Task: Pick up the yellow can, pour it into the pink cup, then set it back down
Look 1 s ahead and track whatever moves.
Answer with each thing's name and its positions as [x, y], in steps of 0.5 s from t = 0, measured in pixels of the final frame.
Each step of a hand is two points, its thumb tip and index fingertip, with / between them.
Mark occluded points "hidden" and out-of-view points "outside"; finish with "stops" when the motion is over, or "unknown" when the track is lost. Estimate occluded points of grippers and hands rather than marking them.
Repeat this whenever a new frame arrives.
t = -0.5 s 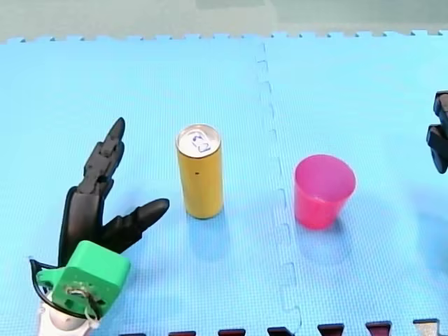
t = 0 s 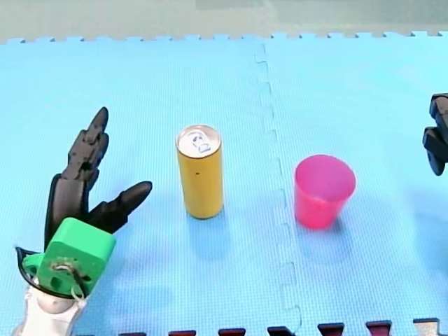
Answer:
left hand: [149, 185]/[105, 110] [153, 182]/[113, 110] [162, 182]/[124, 112]

